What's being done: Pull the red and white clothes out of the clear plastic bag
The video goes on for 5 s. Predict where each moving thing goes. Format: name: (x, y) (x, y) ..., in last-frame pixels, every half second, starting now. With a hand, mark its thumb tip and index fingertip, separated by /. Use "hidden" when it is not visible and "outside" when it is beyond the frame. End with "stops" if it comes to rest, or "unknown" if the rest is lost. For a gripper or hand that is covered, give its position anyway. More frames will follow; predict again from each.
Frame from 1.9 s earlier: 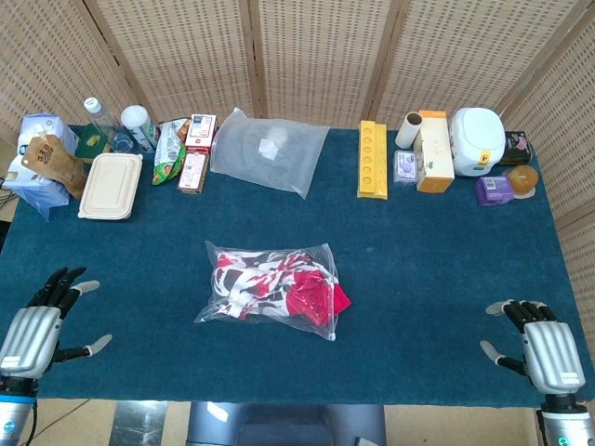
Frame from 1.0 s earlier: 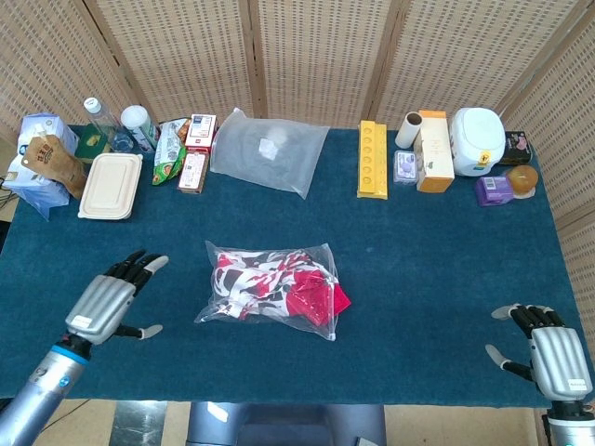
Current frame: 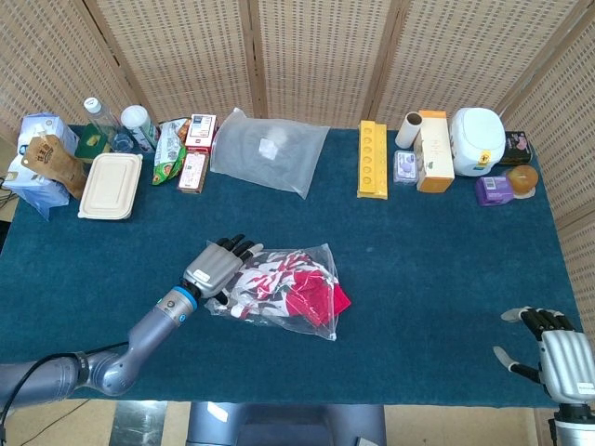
clear plastic bag: (275, 287) (285, 282) (310, 268) (311, 287) (308, 278) (313, 281) (317, 295) (321, 296) (328, 298) (332, 298) (333, 301)
red and white clothes: (282, 287) (291, 282) (311, 271) (316, 289) (313, 280) (320, 284) (323, 296) (328, 297) (335, 299) (339, 299) (340, 301)
left robot hand: (232, 307)/(262, 246) (251, 293)/(271, 259) (274, 281)/(294, 248) (269, 292)/(291, 261) (256, 287)/(274, 254) (254, 291)/(273, 256) (260, 301)/(280, 268) (265, 303)/(286, 270) (276, 304)/(295, 273) (281, 306)/(301, 273) (289, 307)/(308, 275)
right robot hand: (495, 348)/(501, 317) (492, 347)/(498, 316) (493, 348)/(500, 316) (482, 342)/(489, 310) (471, 330)/(475, 298) (446, 310)/(449, 274) (428, 307)/(430, 271) (410, 313)/(407, 277) (389, 319)/(386, 276) (376, 321)/(373, 279) (366, 321)/(363, 283)

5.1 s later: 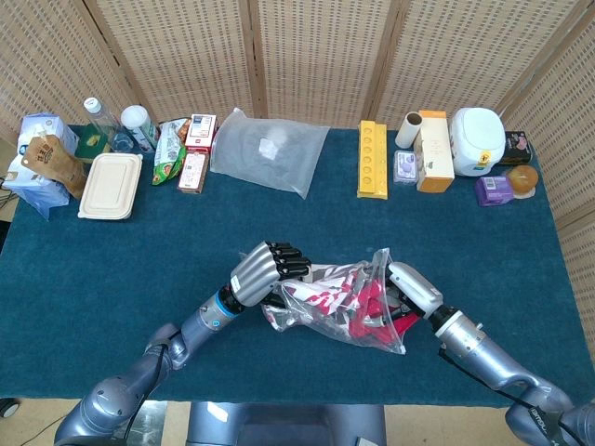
clear plastic bag: (334, 301) (333, 300) (336, 300) (341, 302) (347, 304) stops
red and white clothes: (340, 301) (340, 301) (342, 301) (349, 303) (355, 304) stops
left robot hand: (290, 308)/(310, 275) (292, 308)/(311, 276) (288, 305)/(310, 270) (291, 302)/(325, 240) (260, 295)/(292, 235) (252, 283)/(279, 237) (275, 278)/(300, 242) (287, 276)/(320, 235) (291, 273)/(325, 238) (296, 271)/(320, 249) (296, 269)/(309, 256)
right robot hand: (364, 321)/(361, 283) (361, 317)/(358, 285) (364, 315)/(362, 287) (372, 313)/(369, 288) (378, 313)/(375, 286) (382, 315)/(378, 286) stops

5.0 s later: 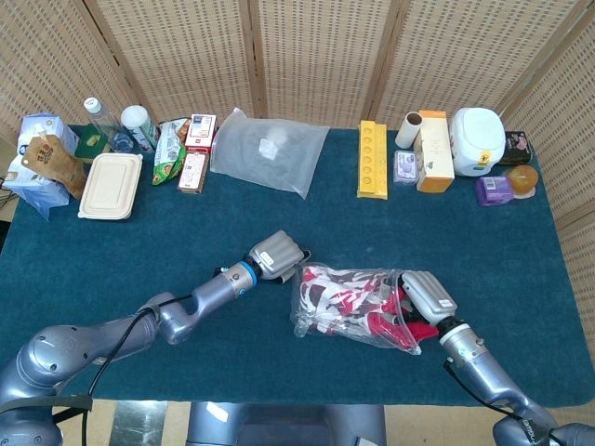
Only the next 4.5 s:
clear plastic bag: (351, 305) (350, 305) (347, 304) (328, 300) (272, 290) (211, 273) (212, 268) (224, 266) stops
left robot hand: (296, 269)/(309, 256) (297, 269)/(305, 263) (292, 268)/(300, 262) (268, 265)/(273, 258) (206, 254)/(210, 246) (137, 244)/(141, 235) (136, 265)/(141, 237) (155, 284)/(156, 224) (127, 283)/(108, 223) (84, 313)/(51, 251)
right robot hand: (383, 316)/(379, 286) (382, 316)/(378, 286) (382, 316)/(379, 286) (383, 317)/(378, 286) (377, 318)/(372, 286) (372, 313)/(367, 283) (375, 311)/(373, 287) (388, 316)/(385, 260) (428, 307)/(434, 249) (465, 304)/(480, 251)

